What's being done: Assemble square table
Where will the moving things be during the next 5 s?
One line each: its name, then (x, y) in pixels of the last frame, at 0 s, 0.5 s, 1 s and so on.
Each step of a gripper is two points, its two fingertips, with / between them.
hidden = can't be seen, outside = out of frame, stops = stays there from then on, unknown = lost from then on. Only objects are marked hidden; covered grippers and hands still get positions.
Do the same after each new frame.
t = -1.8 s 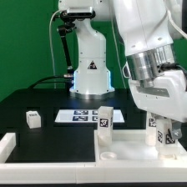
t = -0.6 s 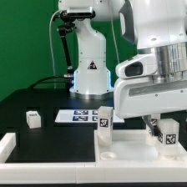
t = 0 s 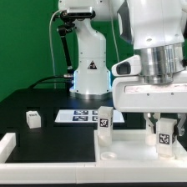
gripper: (160, 134)/(176, 134) (167, 133)/(175, 136) (158, 133)/(184, 137) (151, 137)/(185, 134) (157, 138)/(183, 135) (161, 136)/(176, 137) (165, 136)/(175, 140) (163, 136)/(174, 141) (157, 137)/(185, 139) (151, 139)/(185, 136) (160, 138)/(175, 138)

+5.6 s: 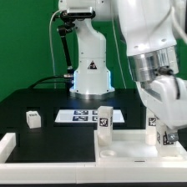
gripper: (167, 134)/(172, 139) (162, 134)/(181, 140) (155, 137)/outside (152, 139)/(185, 136) (160, 138)/(175, 138) (170, 136)/(180, 141) (173, 137)/(177, 142) (175, 137)/(177, 143) (164, 122)/(168, 133) (155, 114)/(161, 124) (148, 113)/(155, 121)

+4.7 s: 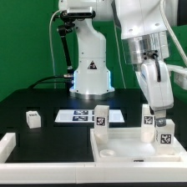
gripper: (155, 114)/(161, 124) (133, 105)/(141, 112) (126, 105)/(141, 110) (91, 97)/(114, 97) (83, 98)/(109, 96) (58, 106)/(84, 101) (34, 114)/(58, 108) (32, 119)/(55, 113) (32, 121)/(55, 113) (24, 122)/(47, 114) (23, 123)/(45, 115)

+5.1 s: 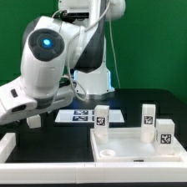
white table leg with tags: (33, 119) (33, 119) (33, 119) (33, 119) (33, 119) (33, 114) (38, 92) (46, 80) (60, 83) (88, 89) (103, 96)
gripper: (22, 123)/(44, 115) (19, 122)/(41, 118) (23, 116)/(45, 114) (28, 120)/(39, 119) (28, 120)/(38, 119) (31, 114)/(41, 113) (30, 94)/(42, 94) (43, 77)/(55, 77) (41, 75)/(54, 75) (92, 79)/(107, 80) (92, 82)/(107, 83)

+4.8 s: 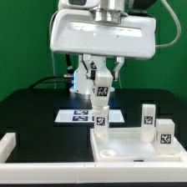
white table leg with tags: (101, 92) (105, 103) (108, 115) (107, 121) (103, 124) (108, 130) (108, 136) (107, 137) stops
gripper: (94, 80)/(109, 80) (92, 93)/(107, 91) (108, 105)/(123, 105) (92, 106)/(107, 106) (93, 110)/(108, 110) (100, 119)/(115, 119) (100, 125)/(115, 125) (100, 127)/(115, 127) (90, 126)/(124, 128) (90, 127)/(123, 128) (92, 132)/(126, 131)

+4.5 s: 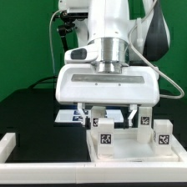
white table leg with tags: (163, 138) (163, 138) (163, 138) (165, 137) (165, 138) (169, 141) stops
white square tabletop: (131, 146) (131, 146) (131, 146) (133, 146) (133, 146) (138, 148) stops
gripper: (90, 127)/(123, 128) (92, 132)/(126, 131) (98, 132)/(127, 131) (102, 132)/(117, 133) (104, 132)/(109, 136) (103, 132)/(117, 137) (95, 135)/(126, 137) (98, 136)/(126, 137) (103, 136)/(116, 138) (110, 135)/(113, 140) (104, 134)/(120, 141)

